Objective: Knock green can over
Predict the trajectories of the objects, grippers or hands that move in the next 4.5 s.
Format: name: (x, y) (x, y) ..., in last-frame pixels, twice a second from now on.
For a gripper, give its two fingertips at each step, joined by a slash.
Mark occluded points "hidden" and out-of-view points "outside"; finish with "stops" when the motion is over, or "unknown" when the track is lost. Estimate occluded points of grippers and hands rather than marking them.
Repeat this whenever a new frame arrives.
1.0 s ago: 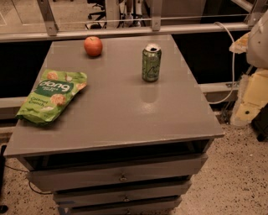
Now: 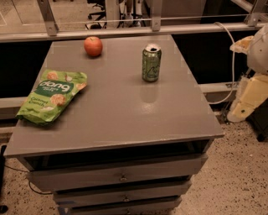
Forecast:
green soda can: (151, 63) (151, 63) (151, 63) (151, 63) (151, 63) (148, 66) (137, 73) (123, 85) (117, 86) (115, 85)
robot gripper: (230, 119)/(230, 48) (210, 107)/(214, 47) (189, 94)/(197, 46) (171, 86)/(180, 46) (158, 85)/(163, 48) (147, 86)/(148, 50) (142, 89)/(140, 53) (144, 95)/(140, 59) (147, 97)/(142, 59) (156, 87)/(152, 47)

